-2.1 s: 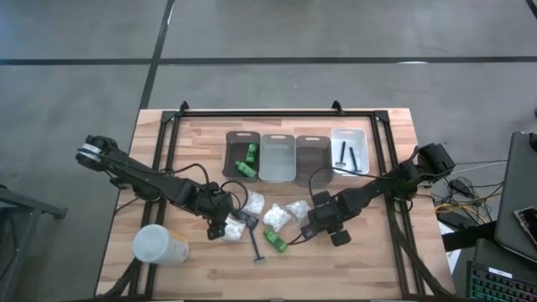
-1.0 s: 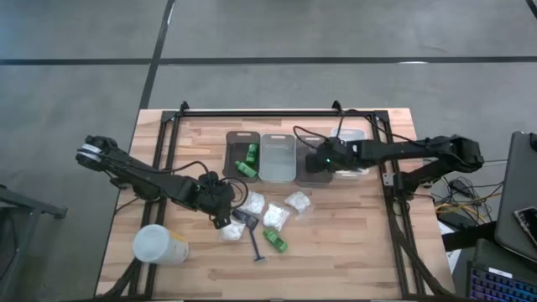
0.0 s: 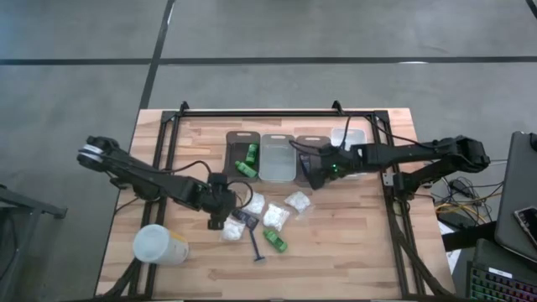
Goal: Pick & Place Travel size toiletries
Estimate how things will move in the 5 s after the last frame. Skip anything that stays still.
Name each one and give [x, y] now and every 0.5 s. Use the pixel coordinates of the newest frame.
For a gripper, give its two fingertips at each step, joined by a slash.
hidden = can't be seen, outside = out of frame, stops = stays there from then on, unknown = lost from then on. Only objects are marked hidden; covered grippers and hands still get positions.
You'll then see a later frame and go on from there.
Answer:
clear bag of white cotton: [253, 202] [253, 202] [253, 202] [243, 200] hidden hidden hidden [239, 207] [242, 208] [245, 208] [247, 209]
robot's left gripper: [233, 194]/[232, 210] [238, 205]/[236, 217] [239, 210]/[238, 220] [232, 207]/[231, 215] [229, 217]/[228, 223] [227, 214]/[227, 220] [226, 205]/[229, 214] [233, 212]/[233, 223] [249, 209]/[248, 218] [233, 205]/[232, 214] [235, 208]/[233, 220]

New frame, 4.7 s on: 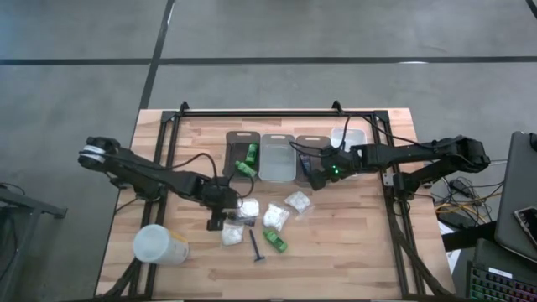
dark toiletry tube: [242, 220] [242, 220] [242, 220] [243, 221] [245, 214] [246, 207] [248, 200] [271, 178] [284, 181] stops
robot's left gripper: [232, 205]/[230, 216] [234, 209]/[232, 221] [234, 212]/[233, 219] [238, 209]/[236, 222] [237, 212]/[235, 219] [229, 208]/[228, 214] [238, 196]/[238, 202] [261, 174]/[261, 181] [276, 177]/[276, 184] stops
robot's right gripper: [308, 181]/[321, 175] [309, 181]/[322, 175] [309, 180]/[322, 174] [310, 180]/[322, 175] [310, 181]/[323, 175] [300, 180]/[311, 175] [291, 181]/[298, 180] [289, 180]/[297, 179] [290, 176]/[296, 175] [292, 181]/[298, 180] [295, 181]/[296, 180]

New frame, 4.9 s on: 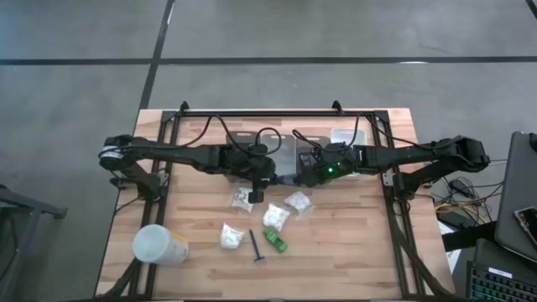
dark toiletry tube: [287, 180] [289, 179] [317, 162] [318, 165] hidden hidden hidden hidden hidden hidden hidden
robot's left gripper: [276, 175]/[276, 181] [274, 173]/[275, 185] [248, 165]/[252, 179] [244, 160]/[249, 174] [233, 175]/[236, 188] [222, 194]/[227, 204] [222, 192]/[229, 198] [227, 194]/[234, 199] [233, 194]/[237, 200] [233, 202]/[235, 205] [236, 203]/[236, 204]
robot's right gripper: [294, 181]/[297, 180] [298, 180]/[298, 180] [320, 160]/[320, 160] [327, 157]/[327, 157] [314, 166]/[323, 160] [308, 163]/[321, 155] [312, 169]/[326, 161] [311, 169]/[325, 161] [311, 169]/[325, 161] [312, 168]/[324, 161] [309, 172]/[319, 166]

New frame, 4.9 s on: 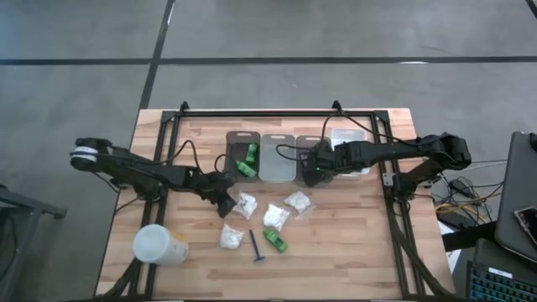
clear bag of white cotton: [244, 205] [253, 187] [261, 170] [269, 165] [278, 152] hidden hidden [279, 143] [278, 149] stops
robot's left gripper: [237, 203]/[237, 204] [237, 188]/[237, 188] [252, 164]/[252, 164] [265, 160]/[265, 160] [271, 146]/[271, 146] [271, 136]/[271, 136] [273, 136]/[273, 138] [271, 126]/[270, 134] [271, 124]/[271, 133] [256, 131]/[256, 141] [234, 171]/[232, 180]
robot's right gripper: [311, 170]/[323, 164] [292, 179]/[298, 172] [285, 174]/[290, 165] [289, 170]/[295, 158] [310, 151]/[318, 142] [315, 153]/[323, 145] [315, 156]/[324, 147] [315, 156]/[325, 146] [315, 156]/[325, 147] [317, 156]/[326, 149] [315, 164]/[324, 157]

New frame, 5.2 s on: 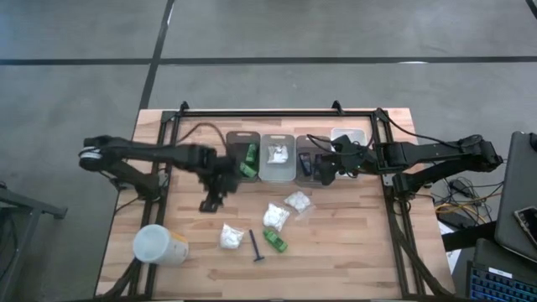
clear bag of white cotton: [232, 237] [232, 237] [232, 237] [232, 236] [234, 233] [232, 232] [246, 194] [260, 175] [273, 178] [276, 165] [278, 156]
robot's left gripper: [227, 196]/[224, 205] [228, 221]/[224, 229] [238, 222]/[235, 231] [240, 225]/[238, 233] [241, 226]/[241, 226] [238, 224]/[238, 224] [250, 181]/[250, 181] [263, 166]/[263, 166] [277, 169]/[277, 169] [276, 158]/[276, 158] [281, 146]/[281, 146]
robot's right gripper: [312, 165]/[322, 158] [311, 166]/[323, 159] [311, 167]/[323, 159] [313, 167]/[324, 160] [315, 167]/[325, 161] [316, 167]/[324, 161] [305, 168]/[313, 160] [288, 171]/[295, 161] [284, 173]/[291, 161] [292, 169]/[300, 157] [310, 160]/[319, 151]

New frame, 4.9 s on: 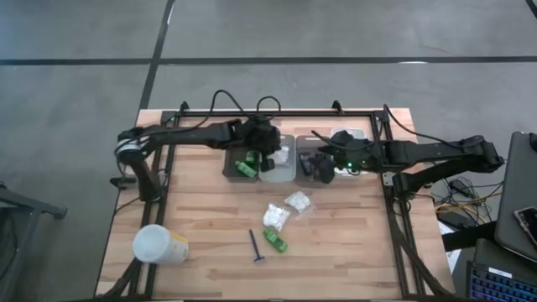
robot's left gripper: [280, 146]/[280, 147] [279, 146]/[280, 150] [270, 138]/[273, 151] [269, 155]/[270, 168] [279, 179]/[279, 194] [280, 197]/[280, 210] [267, 195]/[275, 204] [264, 203]/[274, 208] [267, 207]/[277, 213] [273, 207]/[275, 209] [275, 209]/[275, 209]
robot's right gripper: [309, 159]/[317, 150] [309, 162]/[318, 152] [308, 163]/[319, 152] [307, 177]/[320, 171] [325, 197]/[339, 191] [330, 191]/[345, 182] [331, 192]/[343, 182] [332, 192]/[342, 183] [333, 192]/[342, 183] [333, 192]/[345, 183] [327, 194]/[340, 184]

